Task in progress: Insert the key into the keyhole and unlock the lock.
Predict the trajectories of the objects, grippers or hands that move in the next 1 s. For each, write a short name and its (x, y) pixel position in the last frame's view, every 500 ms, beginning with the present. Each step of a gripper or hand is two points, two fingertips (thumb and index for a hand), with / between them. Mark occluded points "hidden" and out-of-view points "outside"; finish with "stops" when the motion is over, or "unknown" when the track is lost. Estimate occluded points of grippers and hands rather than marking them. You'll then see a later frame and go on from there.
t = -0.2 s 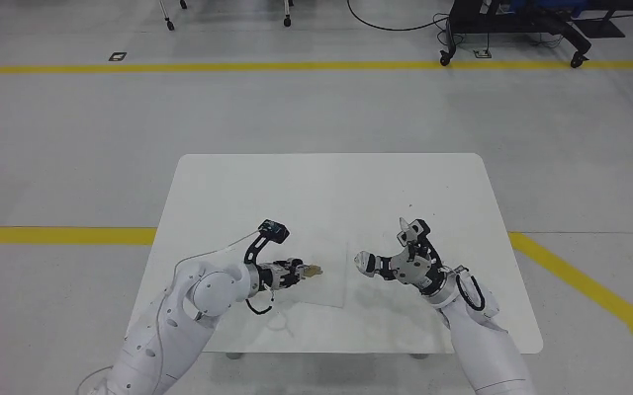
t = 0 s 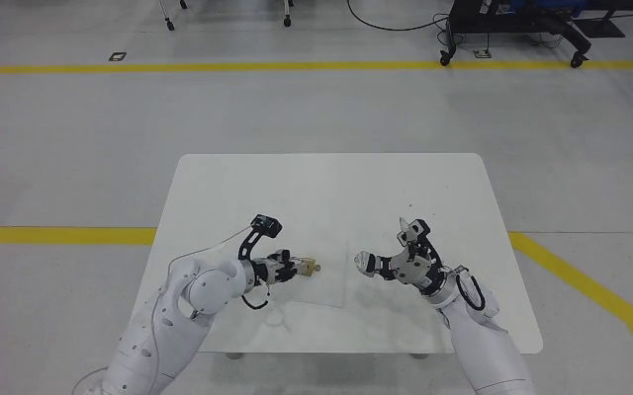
robot's left gripper: (289, 259)/(310, 268) (230, 192)/(272, 204) (227, 188)/(271, 200)

